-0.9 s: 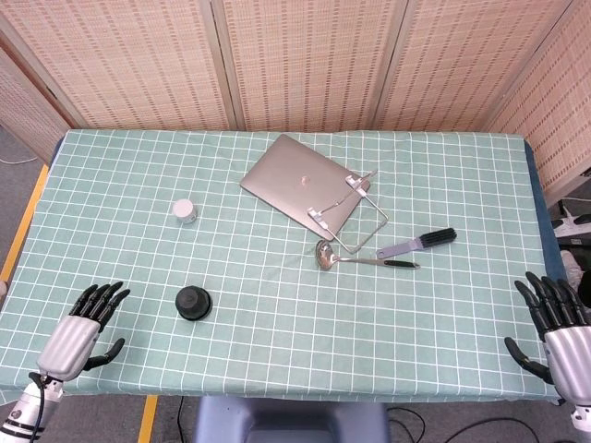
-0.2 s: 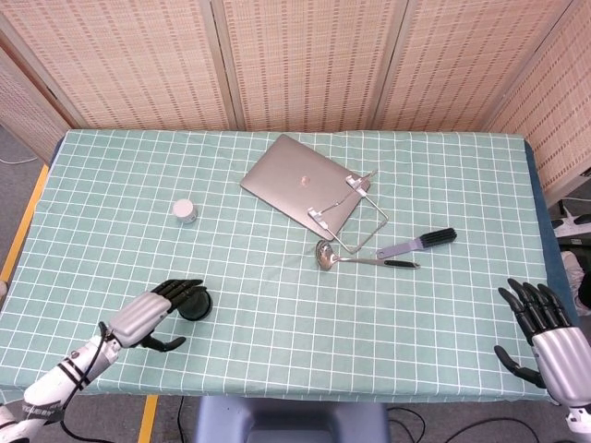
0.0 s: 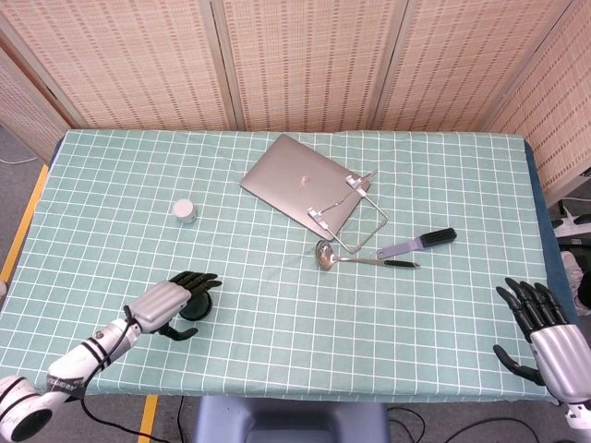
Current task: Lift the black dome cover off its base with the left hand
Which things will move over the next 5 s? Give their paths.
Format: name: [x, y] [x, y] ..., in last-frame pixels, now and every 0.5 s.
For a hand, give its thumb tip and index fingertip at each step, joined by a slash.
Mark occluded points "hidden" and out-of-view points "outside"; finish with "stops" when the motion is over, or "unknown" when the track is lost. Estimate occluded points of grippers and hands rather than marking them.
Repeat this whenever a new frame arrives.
black dome cover: [192, 303] [192, 303] [192, 303] [192, 303] [190, 303] [199, 290] [198, 260] [198, 259] [202, 286] [183, 290] [181, 291]
black round base with dice: [195, 305] [195, 305] [195, 305] [195, 305] [192, 305] [202, 292] [211, 260] [216, 259] [208, 287] hidden [184, 293]
left robot hand: [197, 330]/[222, 283] [202, 327]/[228, 284] [200, 324]/[228, 284] [194, 323]/[217, 291] [191, 322]/[211, 294] [197, 310]/[217, 280] [197, 270]/[208, 240] [201, 267]/[209, 237] [201, 309]/[219, 273] [185, 309]/[204, 278] [183, 312]/[203, 280]

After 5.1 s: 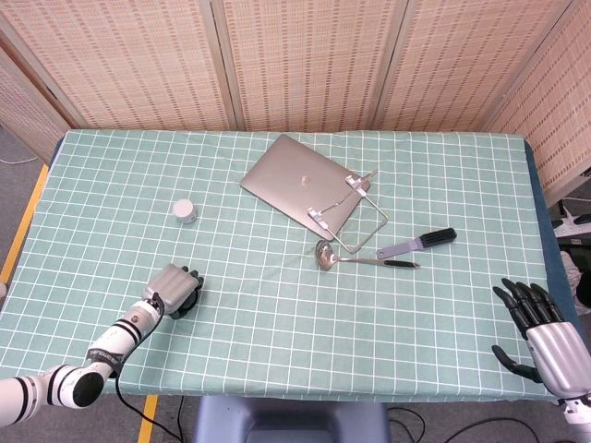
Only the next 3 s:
black dome cover: [182, 292] [186, 285] [186, 283] [187, 281] [179, 269] [152, 269] [152, 266]
left robot hand: [184, 313]/[203, 281] [186, 306]/[209, 265] [181, 304]/[206, 261] [183, 299]/[201, 269] [172, 290]/[191, 255] [153, 287]/[170, 253] [151, 286]/[169, 235]

